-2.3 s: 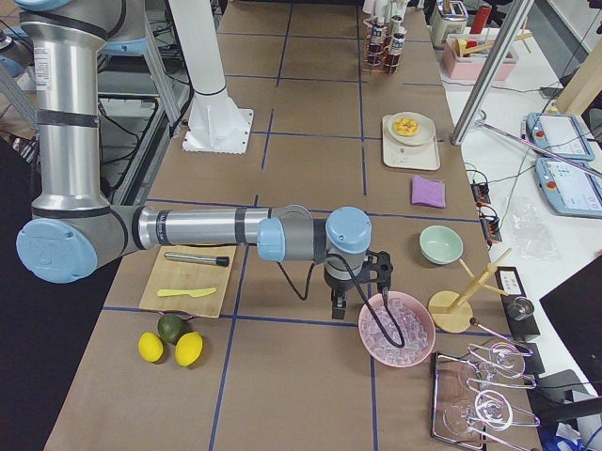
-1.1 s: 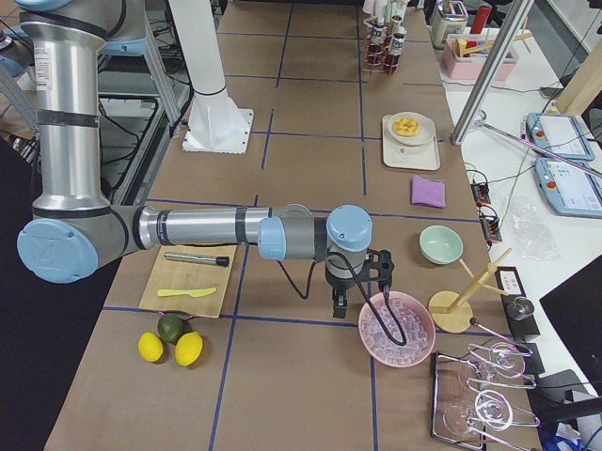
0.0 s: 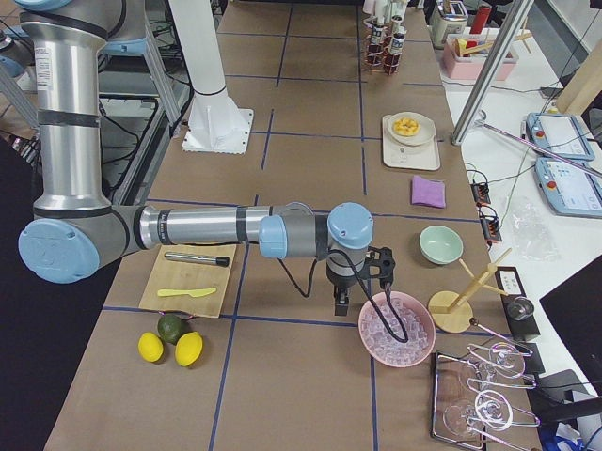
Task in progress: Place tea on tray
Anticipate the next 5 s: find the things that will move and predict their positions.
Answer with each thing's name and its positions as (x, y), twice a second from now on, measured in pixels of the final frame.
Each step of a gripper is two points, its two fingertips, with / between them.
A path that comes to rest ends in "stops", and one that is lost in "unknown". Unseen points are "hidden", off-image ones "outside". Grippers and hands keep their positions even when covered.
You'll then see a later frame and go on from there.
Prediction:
robot's left gripper: outside outside outside/(357, 4) outside/(367, 7) (376, 4)/(375, 14) (382, 10)/(381, 19) (380, 16)/(379, 25) stops
robot's right gripper: (341, 276)/(340, 309) (342, 275)/(342, 308) (344, 273)/(343, 306) (350, 268)/(352, 301) (350, 278)/(352, 310) (349, 277)/(351, 309) (351, 273)/(353, 305) (352, 270)/(353, 302) (353, 268)/(354, 300) stops

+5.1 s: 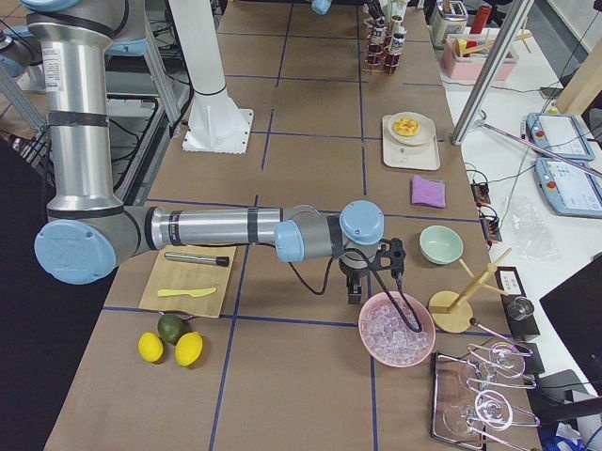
dark tea bottle with white cap: (375, 43) (375, 43) (376, 40) (376, 33) (376, 24) (372, 15) (366, 19) (361, 29) (354, 54) (346, 79) (339, 105)
robot's left gripper: (382, 19)/(382, 24) (382, 19)/(382, 24) (383, 18)/(383, 22) (385, 7)/(385, 11) (384, 2)/(384, 5) outside outside (368, 8)/(369, 12) (360, 45)/(360, 49) (359, 71)/(360, 76) (349, 84)/(349, 89)
robot's right gripper: (352, 265)/(353, 297) (352, 264)/(353, 296) (352, 264)/(352, 296) (350, 262)/(350, 294) (349, 262)/(350, 294) (349, 263)/(349, 296) (350, 261)/(350, 294) (354, 256)/(356, 288) (357, 253)/(359, 285) stops

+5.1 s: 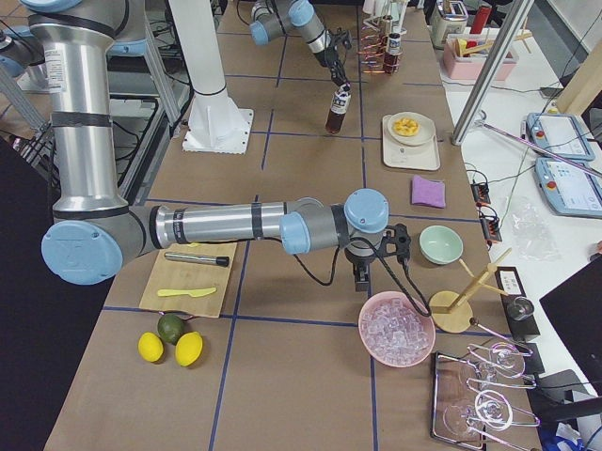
robot's left gripper: (348, 86)/(348, 91) (345, 90)/(345, 95) (345, 88)/(345, 97) (344, 78)/(343, 90) (346, 57)/(346, 67) (347, 39)/(347, 50) (339, 29)/(338, 42) (332, 20)/(331, 35) (333, 8)/(331, 22) (337, 1)/(334, 13) (337, 2)/(334, 12)
robot's right gripper: (357, 252)/(360, 284) (357, 252)/(360, 284) (357, 252)/(360, 284) (361, 247)/(364, 279) (364, 220)/(368, 249) (362, 180)/(364, 207) (356, 136)/(355, 160) (345, 100)/(343, 120) (333, 88)/(330, 105) (327, 84)/(323, 100) (331, 80)/(328, 95)

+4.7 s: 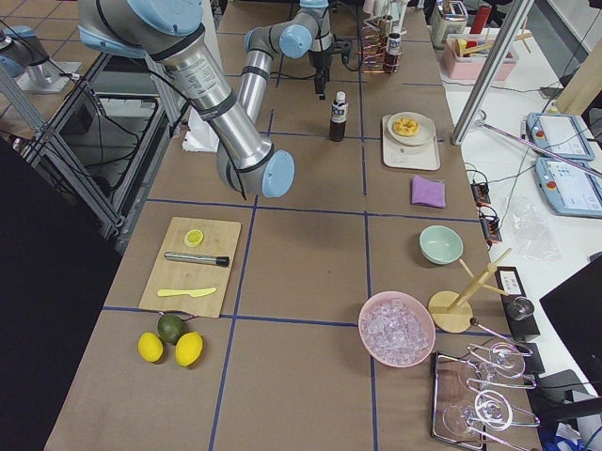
dark tea bottle with white cap: (338, 117) (338, 117) (338, 117) (338, 117) (338, 117) (338, 117) (339, 116) (340, 114) (344, 113) (381, 111) (400, 117)
robot's right gripper: (327, 83)/(323, 99) (335, 81)/(332, 96) (339, 87)/(337, 101) (342, 90)/(341, 103) (344, 94)/(343, 105) (344, 95)/(344, 104) (343, 94)/(343, 103) (343, 97)/(342, 102) (348, 91)/(347, 97) (383, 84)/(383, 89) (420, 94)/(420, 99)

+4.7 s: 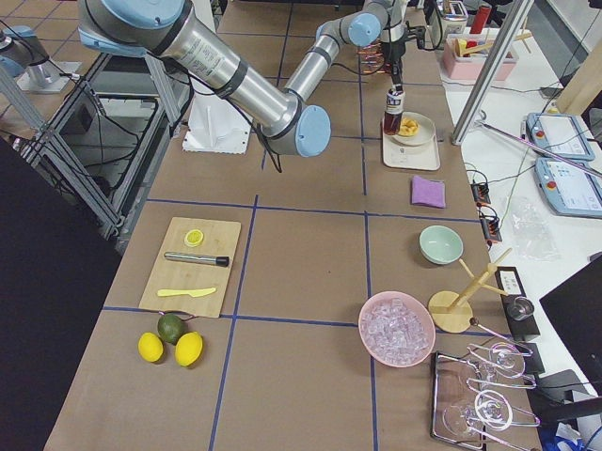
dark tea bottle with white cap: (393, 111) (404, 120) (415, 129) (418, 134) (419, 138) (419, 140) stops
robot's left gripper: (339, 1)/(336, 11) (339, 0)/(337, 10) outside/(337, 9) outside/(337, 9) outside/(337, 9) outside/(338, 9) outside/(339, 8) outside/(339, 8) outside/(338, 9) outside/(336, 6) outside
robot's right gripper: (398, 85)/(398, 91) (425, 97)/(425, 102) (428, 106)/(428, 112) (428, 113)/(429, 118) (429, 114)/(429, 120) (428, 115)/(428, 123) (429, 107)/(430, 123) (418, 98)/(418, 116) (373, 124)/(376, 144) (356, 176)/(365, 199) (351, 221)/(360, 250)

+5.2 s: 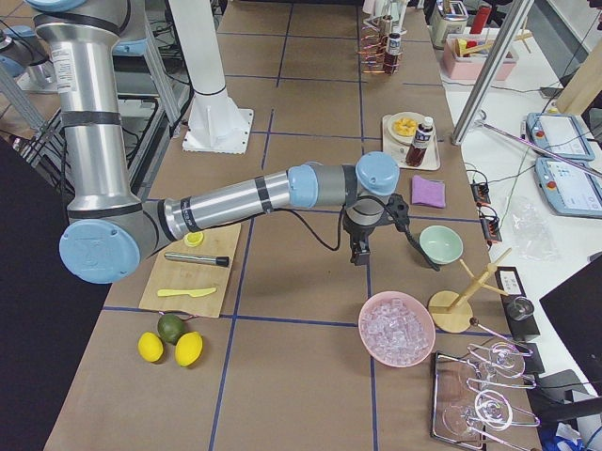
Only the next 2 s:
robot's right gripper: (346, 233)/(353, 263) (338, 273)/(342, 307) (328, 297)/(330, 333) (336, 296)/(337, 331) (338, 295)/(339, 330)

